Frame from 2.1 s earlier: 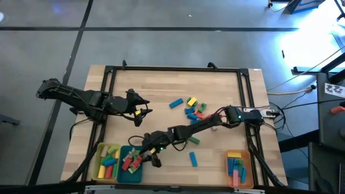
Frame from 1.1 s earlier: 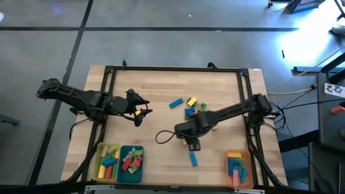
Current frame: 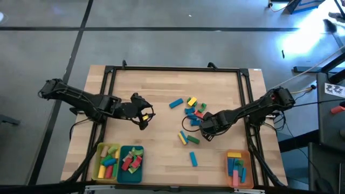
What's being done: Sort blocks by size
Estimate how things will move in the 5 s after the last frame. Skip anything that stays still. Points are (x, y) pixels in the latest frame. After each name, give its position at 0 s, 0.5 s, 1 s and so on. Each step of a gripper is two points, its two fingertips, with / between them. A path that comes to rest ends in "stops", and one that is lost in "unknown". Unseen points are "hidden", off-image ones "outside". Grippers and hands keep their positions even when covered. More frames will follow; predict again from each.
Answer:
red block: (137, 162) (137, 162) (137, 162) (137, 162) (137, 162) (135, 164) (136, 164) (136, 170) (136, 175) stops
robot's left gripper: (153, 106)/(155, 113) (153, 106)/(156, 114) (153, 106)/(156, 114) (154, 106)/(156, 113) (153, 99)/(157, 105) (153, 99)/(157, 105) (153, 99)/(157, 105) (153, 99)/(157, 105) (153, 99)/(157, 105) (160, 102)/(164, 108) (171, 99)/(174, 105)
robot's right gripper: (211, 130)/(215, 125) (210, 130)/(215, 125) (210, 132)/(212, 129) (184, 138)/(186, 136) (154, 147)/(154, 144) (137, 161)/(136, 157) (136, 162)/(135, 155) (146, 162)/(144, 155) (170, 155)/(169, 148) (190, 139)/(188, 131) (208, 124)/(209, 117)

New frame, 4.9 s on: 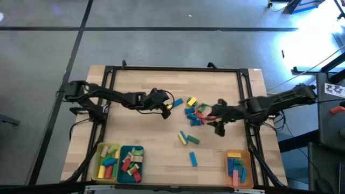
long blue block: (176, 103) (176, 103) (176, 103) (176, 103) (176, 103) (187, 108) (195, 122) (196, 123) (197, 123) (197, 124) (206, 132)
robot's left gripper: (169, 99)/(173, 105) (175, 101)/(178, 107) (174, 101)/(177, 107) (174, 101)/(176, 107) (175, 104)/(176, 107) (188, 109)/(189, 113) (193, 124)/(193, 127) stops
robot's right gripper: (207, 124)/(208, 117) (207, 124)/(208, 118) (207, 125)/(208, 119) (207, 125)/(208, 119) (206, 125)/(207, 118) (207, 127)/(206, 120) (208, 129)/(206, 120) (203, 128)/(201, 120) (200, 127)/(199, 119) (200, 125)/(200, 123) (204, 130)/(203, 128)

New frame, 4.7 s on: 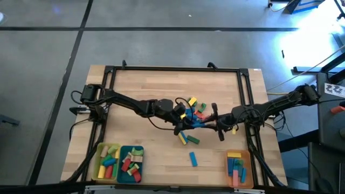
long blue block: (197, 124) (212, 136) (227, 148) (236, 154) stops
long blue block: (193, 159) (193, 159) (193, 159) (193, 159) (193, 159) (193, 159) (193, 159) (193, 159) (194, 159) (194, 159) (204, 153)
robot's left gripper: (194, 124)/(194, 127) (194, 122)/(194, 128) (194, 122)/(194, 129) (194, 122)/(194, 128) (193, 125)/(192, 132) (198, 139)/(195, 147) (199, 157)/(194, 163) (198, 156)/(193, 162) (196, 156)/(191, 162) (193, 157)/(192, 159) (205, 152)/(204, 155)
robot's right gripper: (200, 127)/(200, 124) (211, 134)/(210, 131) (233, 149)/(232, 147) (242, 151)/(241, 149) (243, 153)/(242, 148) (243, 154)/(242, 148) (243, 158)/(241, 152) (241, 161)/(239, 155) (242, 161)/(239, 156) (238, 164)/(234, 159) (223, 157)/(219, 149)

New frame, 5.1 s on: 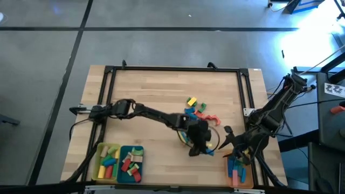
long blue block: (208, 151) (211, 142) (216, 137) (218, 140) (220, 143) (228, 152) (235, 161) (234, 167) stops
robot's left gripper: (207, 150)/(206, 153) (210, 143)/(210, 145) (215, 137)/(215, 139) (217, 136)/(216, 139) (218, 139)/(217, 143) (210, 133)/(209, 138) (208, 134)/(206, 139) (205, 137)/(202, 143) (198, 137)/(195, 143) stops
robot's right gripper: (223, 157)/(219, 150) (222, 151)/(219, 144) (219, 143)/(218, 135) (218, 138)/(217, 134) (221, 145)/(220, 143) (239, 161)/(237, 159) stops

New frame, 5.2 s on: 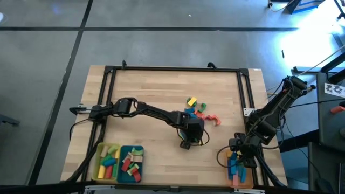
long green block: hidden hidden (208, 138) (211, 138) (212, 140) (216, 149) (225, 152) (234, 156) stops
robot's left gripper: (196, 139)/(195, 141) (203, 140)/(202, 142) (210, 138)/(209, 140) (212, 138)/(211, 140) (214, 138)/(213, 140) (214, 141)/(212, 145) (208, 137)/(207, 140) (202, 128)/(201, 132) (189, 124)/(187, 129) (173, 115)/(171, 121) (160, 114)/(161, 119)
robot's right gripper: (238, 162)/(236, 156) (223, 149)/(221, 142) (215, 142)/(214, 135) (215, 142)/(214, 135) (214, 140)/(213, 136) (218, 151)/(217, 149) (240, 161)/(238, 158) (240, 162)/(237, 155) (224, 146)/(224, 139) (215, 123)/(218, 118) (216, 119)/(220, 115)

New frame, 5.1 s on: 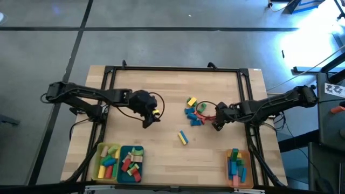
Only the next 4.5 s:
red arch block: (215, 120) (215, 120) (215, 120) hidden (202, 129) (198, 132) (192, 136) (191, 140) stops
robot's left gripper: (160, 115)/(160, 121) (162, 117)/(162, 122) (162, 117)/(162, 122) (162, 117)/(162, 122) (172, 120)/(170, 127) (182, 127)/(180, 135) (188, 128)/(186, 135) (187, 135)/(183, 142) stops
robot's right gripper: (215, 120)/(219, 117) (216, 121)/(220, 117) (216, 121)/(220, 117) (216, 122)/(217, 121) (206, 125)/(207, 124) (194, 132)/(194, 131) (189, 139)/(189, 137) (188, 141)/(187, 140) stops

